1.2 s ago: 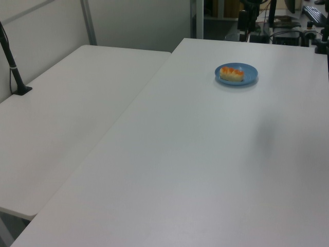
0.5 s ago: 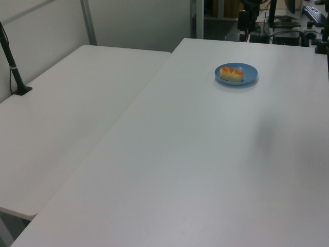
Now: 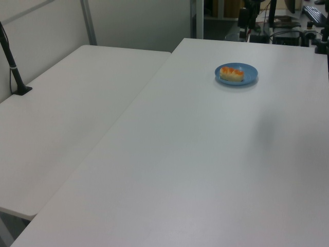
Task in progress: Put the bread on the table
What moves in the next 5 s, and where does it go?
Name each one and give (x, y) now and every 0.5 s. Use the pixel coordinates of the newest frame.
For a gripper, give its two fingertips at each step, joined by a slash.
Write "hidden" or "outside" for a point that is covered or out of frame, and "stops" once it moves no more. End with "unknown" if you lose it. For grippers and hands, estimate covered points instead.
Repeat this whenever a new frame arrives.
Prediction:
yellow bread with orange top: (232, 74) (232, 74) (232, 74) (232, 74) (232, 74) (232, 74) (238, 64) (226, 69) (217, 89) (214, 109) (214, 110)
gripper: (251, 29)/(243, 37) (255, 26)/(248, 35) (243, 43)/(233, 51) (236, 63)/(226, 72) (233, 69)/(227, 74) (231, 70)/(229, 72) (237, 60)/(236, 61) (226, 60)/(225, 61) (211, 90)/(210, 91) (214, 99)/(211, 104) (234, 49)/(227, 58)

